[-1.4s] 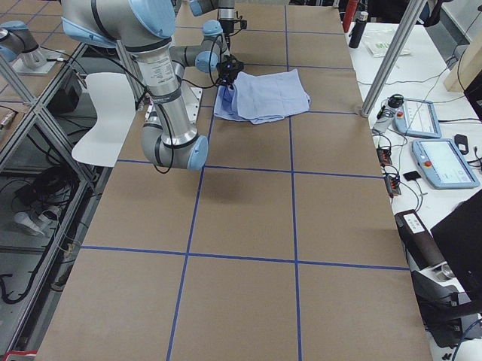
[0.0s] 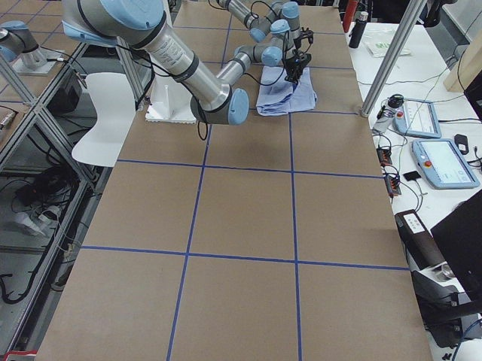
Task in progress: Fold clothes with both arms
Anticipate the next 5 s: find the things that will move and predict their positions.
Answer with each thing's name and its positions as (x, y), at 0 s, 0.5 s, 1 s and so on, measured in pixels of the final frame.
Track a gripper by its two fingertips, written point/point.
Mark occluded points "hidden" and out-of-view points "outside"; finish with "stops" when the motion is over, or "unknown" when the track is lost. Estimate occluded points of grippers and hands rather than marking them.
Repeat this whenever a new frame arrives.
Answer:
robot's left gripper: (297, 69)/(297, 70) (301, 70)/(301, 70) (305, 62)/(305, 66) (300, 43)/(296, 50) (291, 22)/(285, 30) (283, 1)/(276, 8) outside/(270, 1) outside outside outside outside
robot's right gripper: (299, 86)/(299, 86) (306, 85)/(306, 85) (312, 78)/(306, 89) (310, 77)/(306, 87) (301, 105)/(301, 117) (282, 158)/(288, 176) (252, 196)/(257, 219) (241, 208)/(244, 232) (238, 212)/(241, 236) (236, 215)/(239, 239) (233, 217)/(235, 242)

